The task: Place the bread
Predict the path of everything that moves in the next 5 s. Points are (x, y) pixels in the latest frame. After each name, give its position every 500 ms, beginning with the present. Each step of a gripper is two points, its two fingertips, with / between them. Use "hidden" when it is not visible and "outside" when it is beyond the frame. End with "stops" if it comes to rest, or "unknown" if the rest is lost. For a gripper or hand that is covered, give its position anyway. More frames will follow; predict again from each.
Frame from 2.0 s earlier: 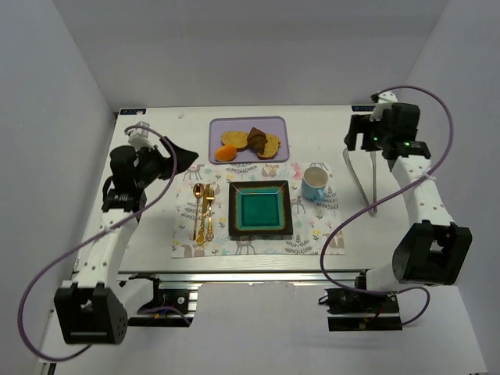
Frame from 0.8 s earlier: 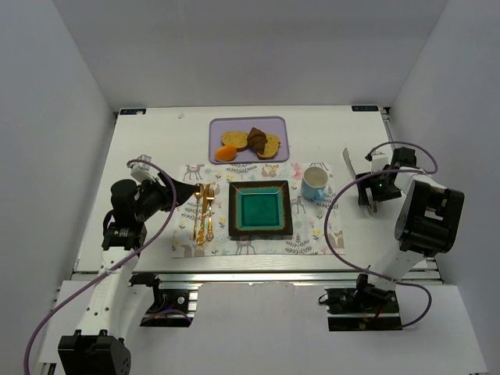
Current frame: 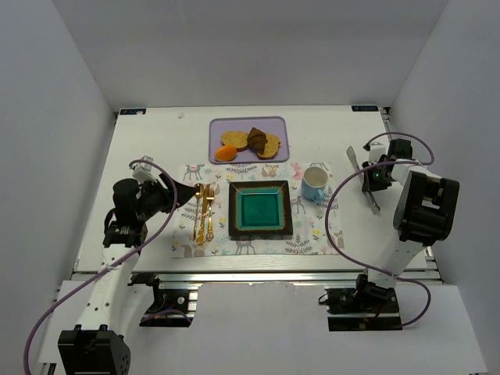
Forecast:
metal tongs: (363, 180) (346, 135) (305, 138) (286, 139) (280, 135) (278, 140) (278, 139) (276, 136) (277, 158) (281, 199) (283, 185)
brown croissant: (257, 140) (257, 140) (257, 140) (257, 140) (257, 140) (257, 140) (257, 141) (254, 136) (253, 157) (254, 202) (254, 203)
robot's right gripper: (364, 189)/(367, 188) (340, 141)/(347, 137) (304, 145)/(310, 140) (284, 150)/(291, 144) (284, 143)/(293, 136) (282, 149)/(292, 141) (284, 148)/(289, 143) (282, 145)/(288, 141) (288, 161)/(293, 155) (291, 207)/(294, 200) (290, 206)/(294, 194)

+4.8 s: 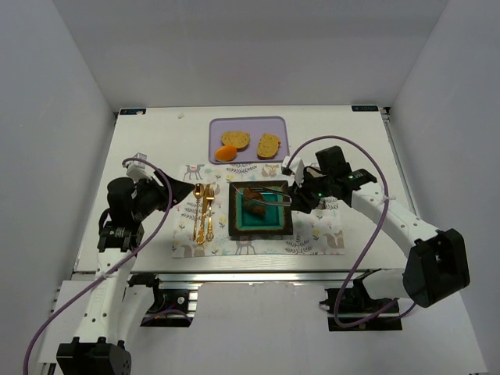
metal tongs: (280, 198) (286, 169) (298, 147) (299, 145) (299, 148) (298, 136) (301, 149) (308, 178) (310, 187) (304, 164) (286, 148)
yellow bread slice: (268, 145) (268, 145) (268, 145) (268, 145) (267, 145) (263, 133) (263, 148) (269, 179) (276, 190) (278, 187) (279, 187)
robot's right gripper: (290, 208)/(294, 197) (289, 195)/(294, 186) (306, 147)/(313, 146) (302, 150)/(310, 149) (302, 155)/(305, 154) (299, 148)/(302, 147) (305, 150)/(307, 149) (315, 193)/(317, 190) (317, 199)/(323, 194) (312, 175)/(319, 170) (288, 155)/(294, 155)

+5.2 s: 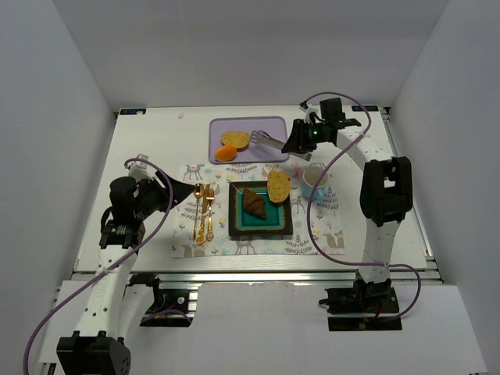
metal tongs: (279, 145) (271, 141) (269, 145) (268, 144) (292, 129) (298, 170) (305, 197) (308, 189) (311, 181) (349, 160) (363, 173)
yellow bread slice: (235, 141) (235, 141) (235, 141) (232, 138) (254, 117) (252, 167) (254, 202) (256, 202) stops
robot's right gripper: (282, 151)/(287, 151) (274, 148)/(280, 150) (271, 151)/(277, 153) (270, 151)/(273, 151) (292, 134)/(294, 136) (301, 169)/(303, 168) (313, 207)/(315, 205) (314, 207)/(320, 202) (317, 188)/(319, 186) (350, 156)/(353, 156) (360, 186)/(369, 187)

